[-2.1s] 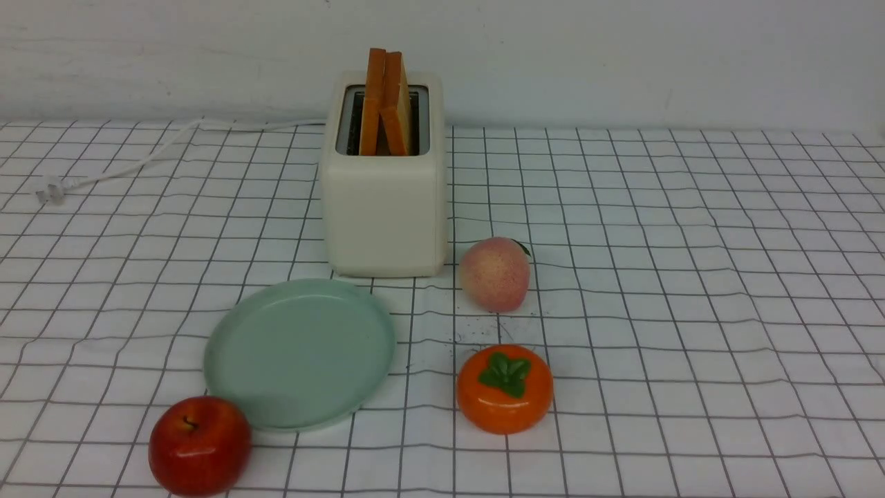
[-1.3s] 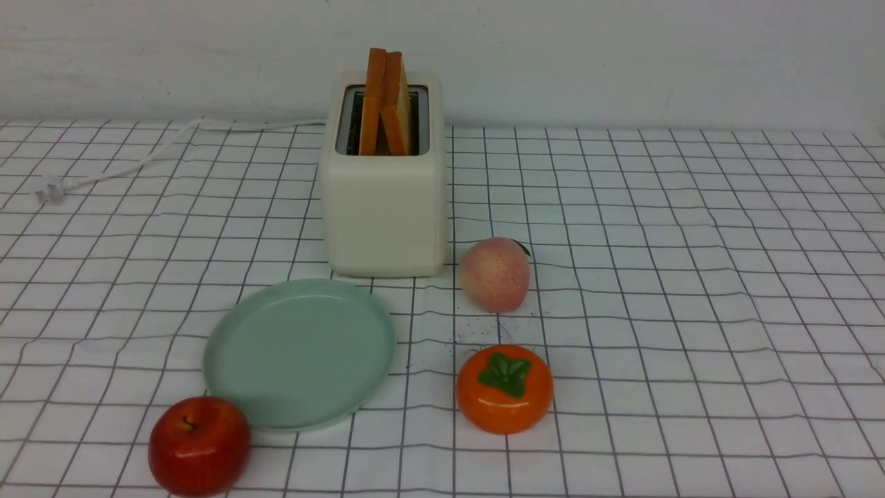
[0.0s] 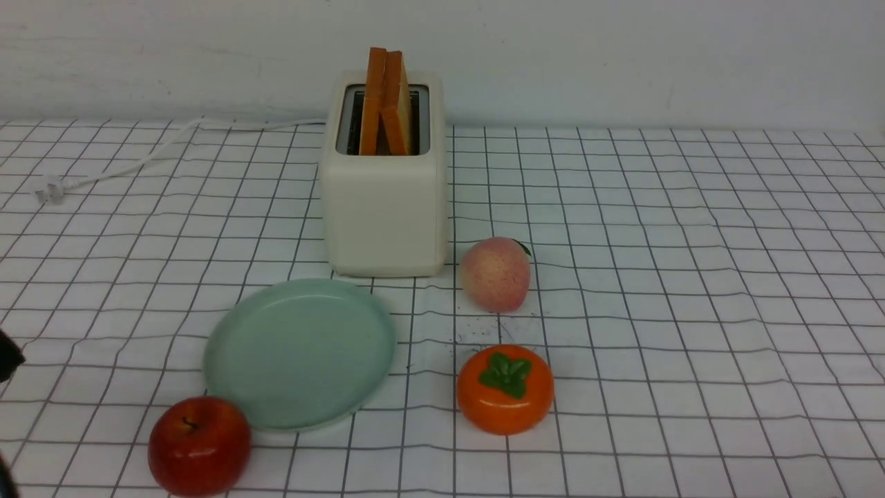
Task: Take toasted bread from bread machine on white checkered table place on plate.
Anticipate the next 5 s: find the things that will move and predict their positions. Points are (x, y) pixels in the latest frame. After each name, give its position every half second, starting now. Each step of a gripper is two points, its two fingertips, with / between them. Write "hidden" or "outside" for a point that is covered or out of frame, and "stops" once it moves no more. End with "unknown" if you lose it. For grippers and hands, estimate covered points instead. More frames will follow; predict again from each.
toast slice: (372, 119) (372, 119) (372, 119) (372, 119) (372, 118) (371, 118) (368, 118) (362, 98) (348, 62) (302, 121) (262, 239)
robot's left gripper: outside (109, 254)/(109, 254) (312, 184)/(312, 184) (330, 155)/(373, 160) (351, 126)/(383, 131) (355, 83)/(386, 87) (372, 84)/(373, 85) (365, 43)/(365, 43) (357, 9)/(357, 9) outside (270, 202)/(270, 202)

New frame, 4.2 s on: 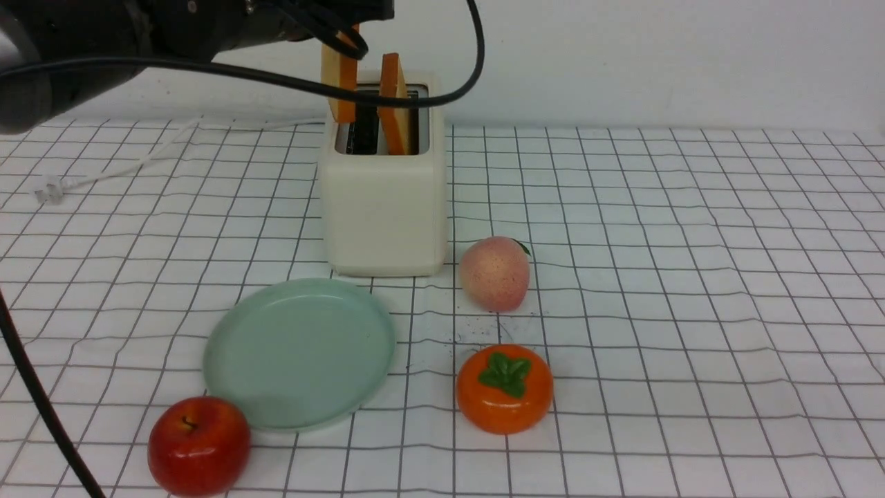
toast slice: (340, 53) (277, 167) (261, 289) (254, 332) (270, 344) (288, 353) stops
toast slice: (397, 122) (397, 122) (397, 122) (397, 122) (397, 122) (397, 122) (397, 122) (397, 122) (397, 121) (397, 115) (395, 100)
pale green plate: (300, 353) (300, 353) (300, 353) (300, 353) (291, 351) (282, 349) stops
pink peach: (495, 274) (495, 274) (495, 274) (495, 274) (494, 274) (493, 274) (492, 274) (488, 277) (482, 284) (464, 308) (449, 327)
robot's left gripper: outside (293, 59)/(293, 59) (278, 248)/(278, 248) (296, 282)/(296, 282) (297, 300)/(297, 300) (282, 298)/(323, 313) (170, 166)/(198, 167) outside outside outside outside
robot's right gripper: outside outside outside outside outside outside (858, 320)/(864, 319) (552, 200)/(556, 199) (351, 92)/(410, 78) (372, 112)/(417, 104) (386, 94)/(399, 92)

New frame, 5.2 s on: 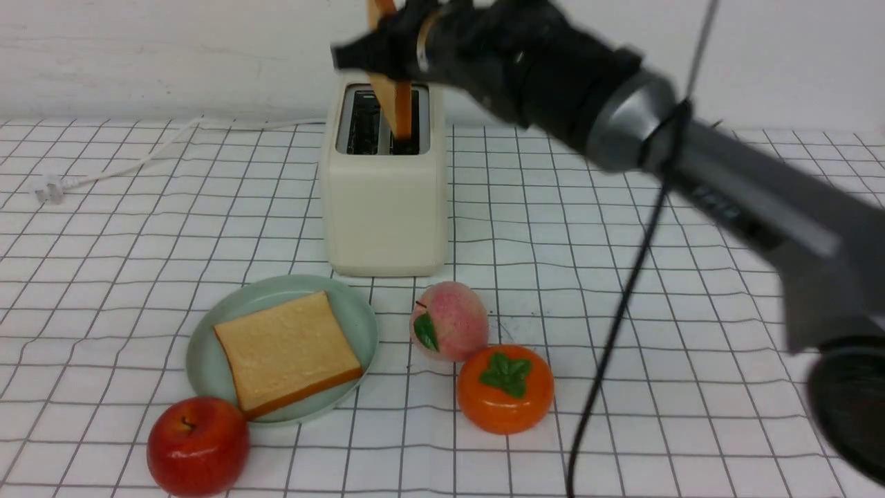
toast slice: (391, 66) (451, 112) (253, 290) (230, 287) (255, 326) (274, 347) stops
robot's left gripper: outside outside outside outside outside outside outside outside (38, 487)/(39, 487) outside outside
robot's right gripper: (386, 35)/(400, 33) (444, 67)/(461, 61) (277, 254)/(291, 256) (257, 254)/(269, 259) (260, 277)/(294, 285) (317, 281)/(354, 284) (469, 255)/(486, 251) (717, 394)/(717, 394) (777, 480)/(778, 480) (821, 462)/(824, 461) outside

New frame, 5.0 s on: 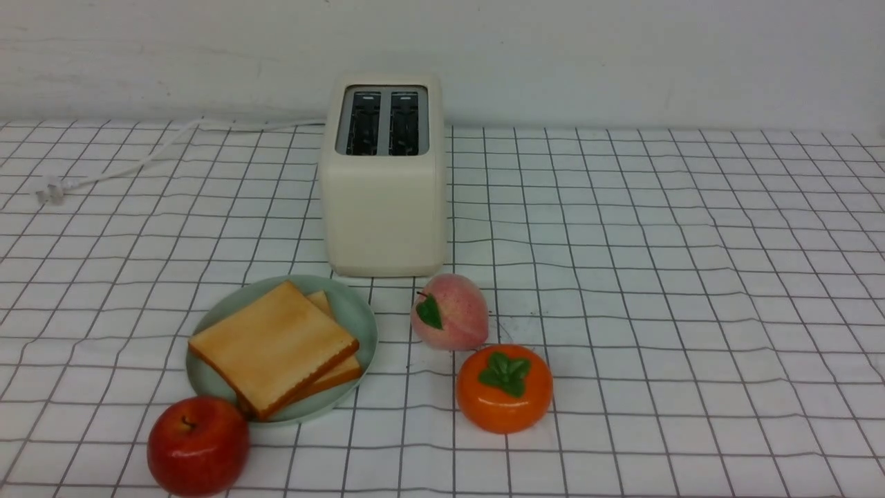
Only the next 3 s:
robot's left gripper: outside outside outside (3, 467)/(3, 467) outside stops

